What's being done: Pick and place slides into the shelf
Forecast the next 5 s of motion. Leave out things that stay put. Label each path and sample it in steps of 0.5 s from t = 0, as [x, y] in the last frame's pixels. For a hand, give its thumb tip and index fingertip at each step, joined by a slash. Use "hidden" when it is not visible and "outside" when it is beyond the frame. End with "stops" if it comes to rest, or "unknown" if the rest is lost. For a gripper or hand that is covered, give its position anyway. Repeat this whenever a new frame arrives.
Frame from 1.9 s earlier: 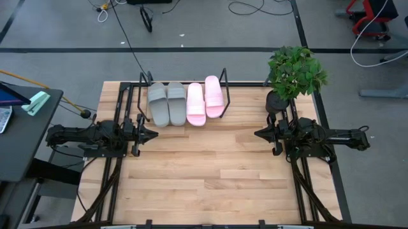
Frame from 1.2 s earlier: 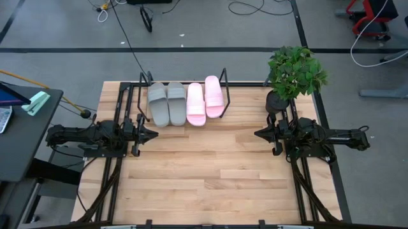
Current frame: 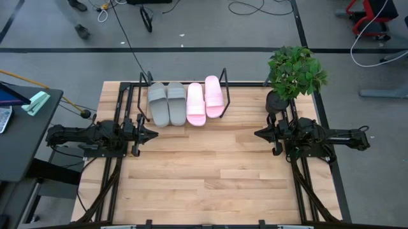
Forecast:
human hand: outside outside outside [161, 26]/[159, 29] [254, 41]/[252, 46] [322, 70]/[319, 74] [371, 112]/[366, 115] outside outside outside outside

